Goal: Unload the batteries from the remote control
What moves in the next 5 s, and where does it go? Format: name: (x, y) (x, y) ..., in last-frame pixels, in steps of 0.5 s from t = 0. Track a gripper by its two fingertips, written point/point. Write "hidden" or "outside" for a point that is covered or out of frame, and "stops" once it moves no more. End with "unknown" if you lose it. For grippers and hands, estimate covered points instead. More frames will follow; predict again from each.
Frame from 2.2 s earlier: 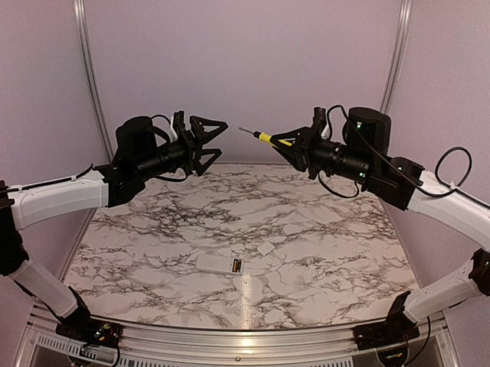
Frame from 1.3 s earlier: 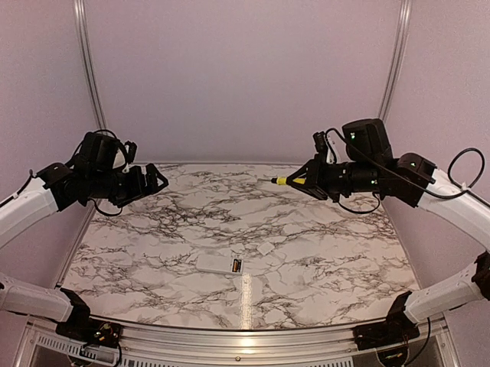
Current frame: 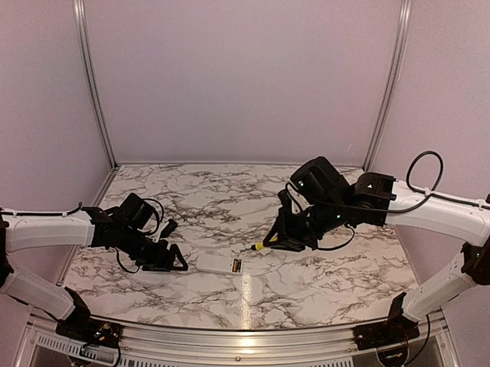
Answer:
yellow-handled screwdriver: (262, 245) (260, 248) (259, 250) (258, 249) (255, 255) (253, 255) stops
robot's left gripper: (170, 269)/(187, 268) (191, 255)/(203, 254) (196, 258)/(204, 259) stops
robot's right gripper: (265, 243)/(269, 245) (257, 251)/(261, 253) (262, 245)/(267, 246) (258, 245)/(263, 246) (255, 253)/(260, 255) (251, 253)/(256, 254) (250, 247)/(255, 249) (253, 250)/(257, 251) (250, 251)/(255, 252) stops

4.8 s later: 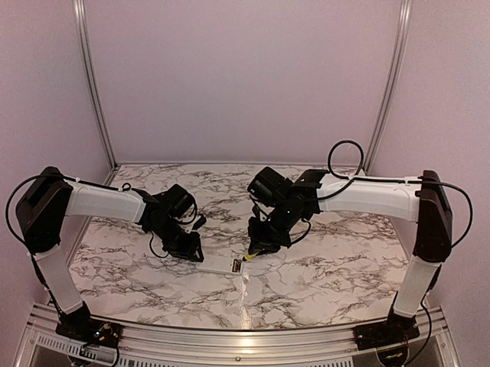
yellow-handled screwdriver: (251, 255) (250, 255) (251, 256) (252, 260) (251, 268) (252, 272) (250, 269) (250, 263) stops
robot's right gripper: (250, 253)/(254, 254) (248, 253)/(253, 253) (249, 255)/(253, 255) (252, 260)/(256, 260) (252, 271)/(256, 272) (251, 275)/(256, 275) (250, 272)/(255, 272) (249, 267)/(253, 267) (249, 271)/(253, 271) stops

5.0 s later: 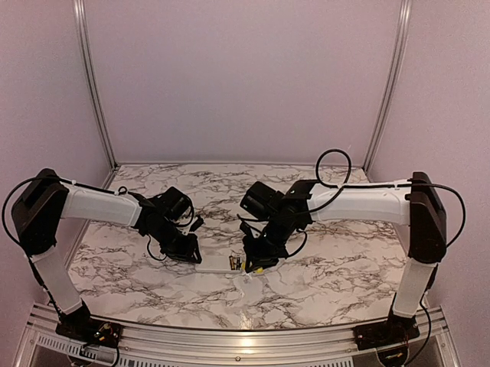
yellow-handled screwdriver: (247, 266) (243, 264) (238, 265) (239, 268) (243, 271) (240, 271) (236, 263) (243, 252) (241, 247) (224, 237) (222, 231)
black and gold battery: (232, 262) (228, 263) (228, 267) (227, 270) (227, 272) (226, 286) (224, 294) (224, 300) stops
robot's left gripper: (195, 261)/(200, 262) (192, 261)/(197, 262) (191, 259)/(198, 260) (191, 260)/(198, 260) (191, 260)/(199, 260) (192, 258)/(199, 259) (188, 246)/(200, 248) (180, 224)/(200, 236) (183, 196)/(192, 227) (206, 212)/(205, 243) (214, 218)/(212, 241)
robot's right gripper: (246, 271)/(251, 271) (243, 267)/(247, 267) (235, 269)/(239, 269) (239, 273)/(243, 272) (243, 275)/(248, 274) (239, 276)/(244, 276) (235, 268)/(240, 268) (242, 258)/(247, 258) (241, 253)/(246, 253) (221, 241)/(225, 242) (217, 234)/(221, 235)

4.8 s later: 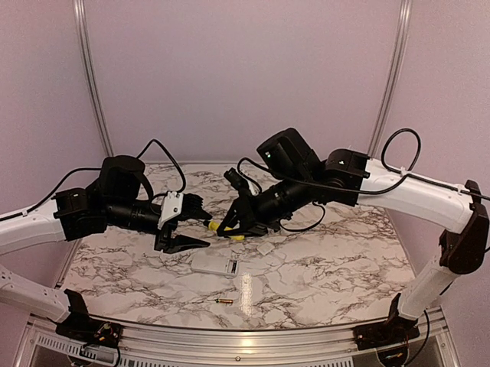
yellow-handled screwdriver: (222, 230) (222, 232) (225, 227) (226, 216) (226, 215) (225, 216) (229, 220) (241, 230) (249, 243) (248, 249) (257, 248)
robot's left gripper: (211, 218)/(209, 245) (218, 230)/(218, 237) (222, 229)/(222, 237) (222, 219)/(223, 226) (222, 220)/(223, 226) (221, 221)/(222, 227) (217, 209)/(224, 236) (200, 203)/(217, 233) (178, 223)/(200, 234) (182, 253)/(202, 257) (189, 266)/(207, 267)
robot's right gripper: (218, 234)/(222, 235) (218, 236)/(222, 237) (223, 231)/(227, 232) (225, 217)/(233, 221) (224, 215)/(232, 219) (221, 214)/(226, 217) (222, 216)/(227, 218) (241, 229)/(247, 231) (251, 240)/(257, 240) (243, 246)/(249, 246) (256, 244)/(261, 244)

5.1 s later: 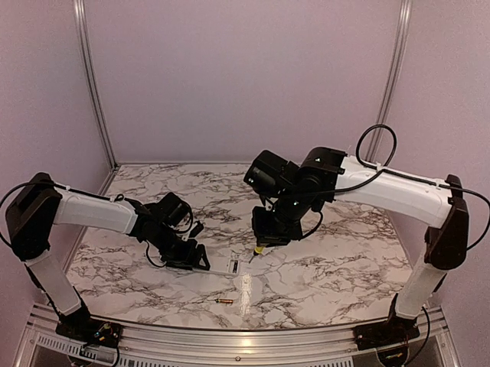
yellow-handled screwdriver: (260, 248) (265, 250) (256, 247) (247, 248) (247, 248) (249, 249) (249, 249) (247, 249) (247, 251) (250, 253) (251, 255)
robot's right gripper: (259, 243)/(264, 244) (266, 245)/(271, 245) (255, 243)/(260, 243) (245, 245)/(250, 246) (246, 245)/(251, 245) (247, 246)/(252, 246) (247, 247)/(252, 246) (245, 247)/(250, 247) (245, 249)/(250, 248) (248, 252)/(253, 251) (250, 253)/(254, 253)

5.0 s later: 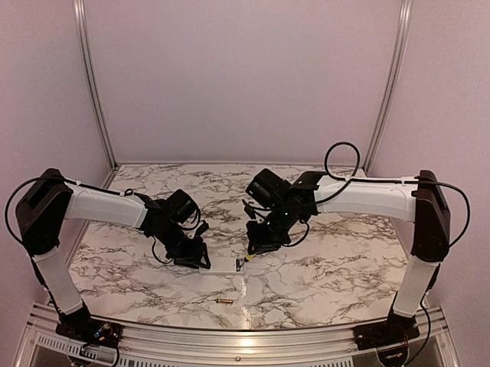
yellow-handled screwdriver: (251, 255) (252, 254) (252, 254) (251, 253) (250, 249) (248, 244) (248, 241) (251, 244) (259, 233) (285, 235) (319, 227)
black and gold battery: (238, 265) (239, 265) (239, 265) (239, 264) (237, 262) (233, 258) (232, 255) (236, 256) stops
robot's left gripper: (199, 267)/(209, 267) (199, 266)/(210, 266) (199, 266)/(210, 266) (199, 266)/(210, 266) (199, 266)/(210, 266) (199, 266)/(210, 266) (199, 267)/(209, 267) (198, 267)/(208, 267) (188, 240)/(212, 249) (180, 209)/(203, 226) (185, 220)/(198, 249)
robot's right gripper: (249, 253)/(254, 253) (251, 253)/(255, 253) (250, 253)/(254, 253) (249, 251)/(253, 251) (249, 249)/(253, 249) (248, 242)/(253, 242) (245, 235)/(249, 235) (246, 239)/(251, 239) (257, 229)/(262, 229) (281, 234)/(285, 234) (321, 223)/(325, 224)

